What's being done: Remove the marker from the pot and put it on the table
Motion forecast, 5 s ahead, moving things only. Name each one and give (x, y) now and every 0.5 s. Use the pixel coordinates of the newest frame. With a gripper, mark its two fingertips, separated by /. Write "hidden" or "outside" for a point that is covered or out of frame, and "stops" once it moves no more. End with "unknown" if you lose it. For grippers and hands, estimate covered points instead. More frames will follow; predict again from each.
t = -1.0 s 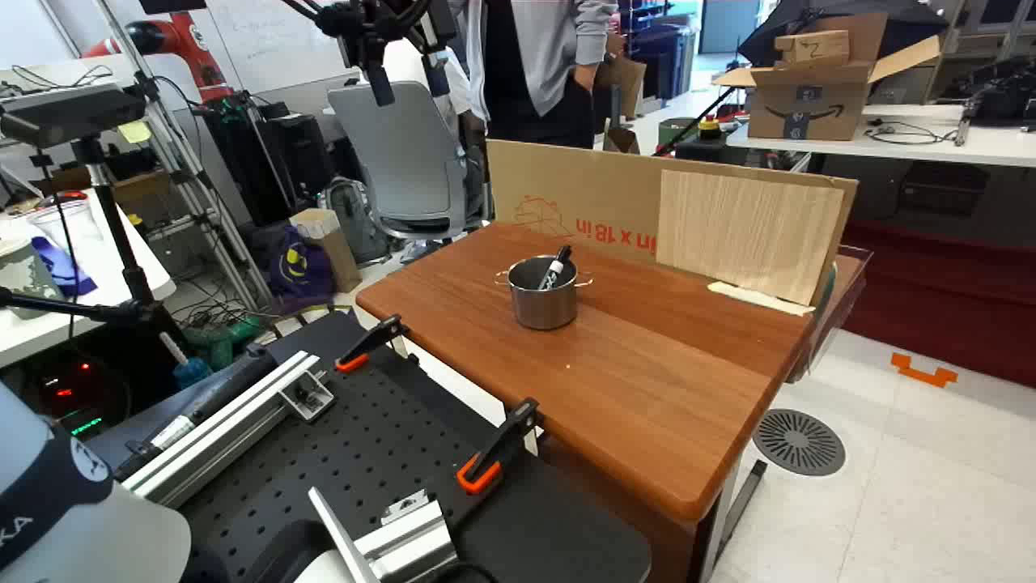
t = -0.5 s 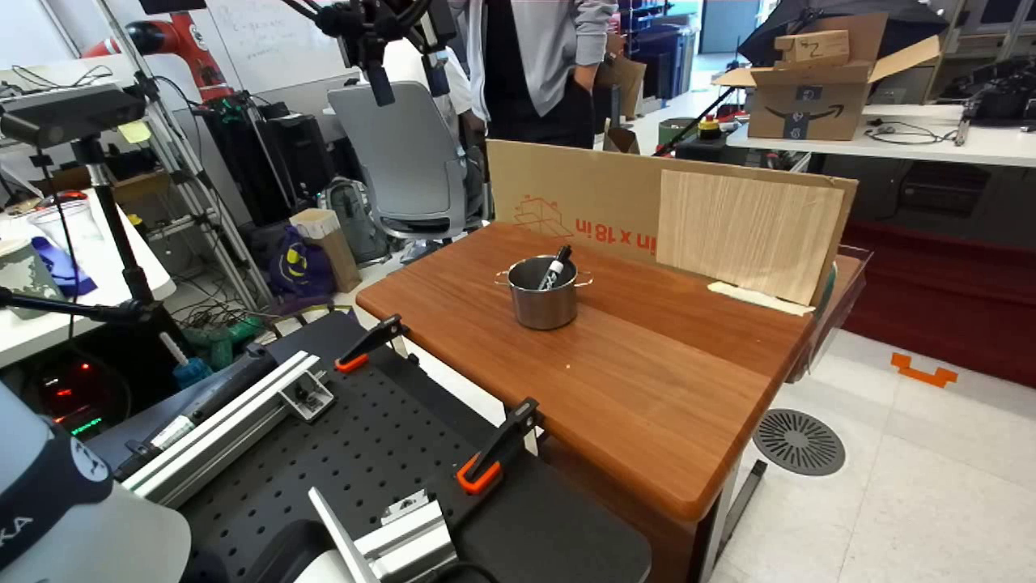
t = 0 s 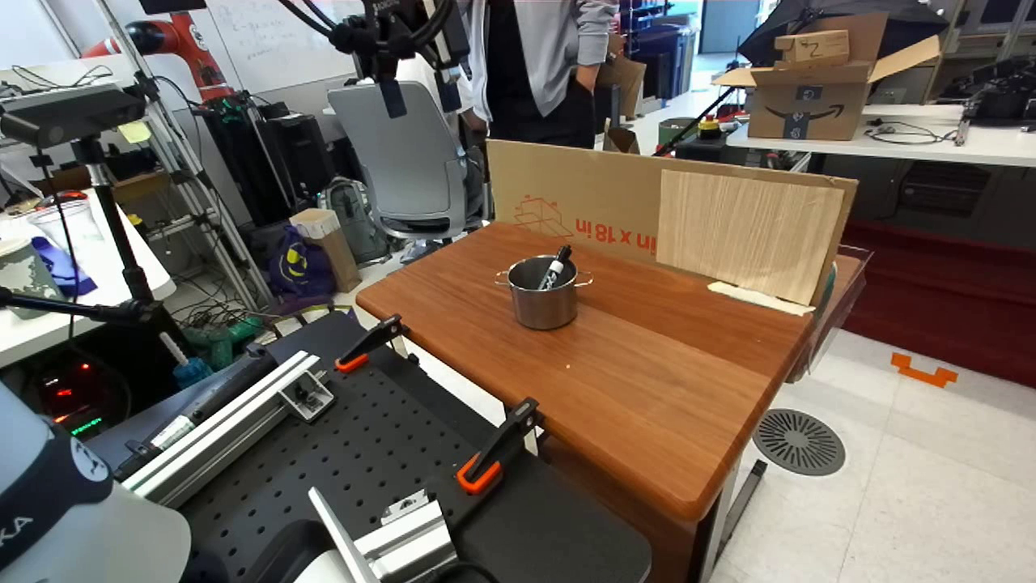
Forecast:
black and white marker: (549, 280) (549, 280) (549, 280) (549, 280) (549, 280) (549, 280) (551, 280) (552, 280) (551, 279) (549, 270) (539, 234)
gripper: (453, 109)/(403, 116) (498, 156)/(447, 157) (544, 194)/(493, 192) (571, 225)/(521, 219) (584, 247)/(534, 240) (587, 257)/(542, 250) (579, 258)/(562, 255) (577, 257)/(566, 255) (578, 256)/(567, 254) (575, 245)/(564, 244) (567, 201)/(555, 200)

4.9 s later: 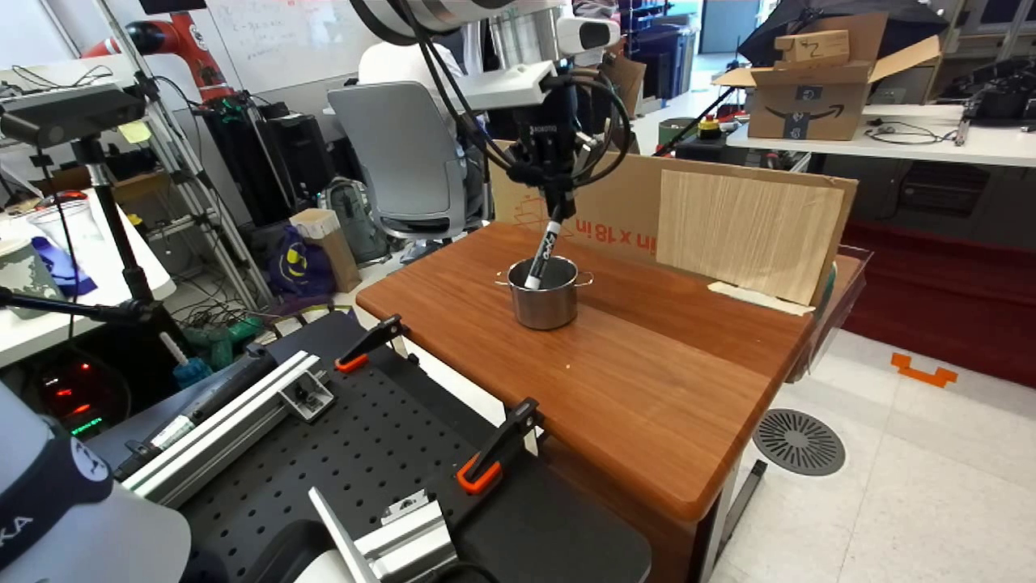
black and white marker: (546, 246) (521, 201) (479, 202) (478, 225) (482, 249) (484, 263) (487, 269) stops
gripper: (570, 216)/(558, 215) (546, 164)/(535, 163) (500, 170)/(490, 170) (495, 198)/(485, 197) (502, 224)/(493, 222) (508, 243)/(500, 241) (513, 254)/(504, 252) (519, 259)/(509, 256) (532, 256)/(501, 250) (536, 254)/(497, 246) (536, 244)/(497, 237)

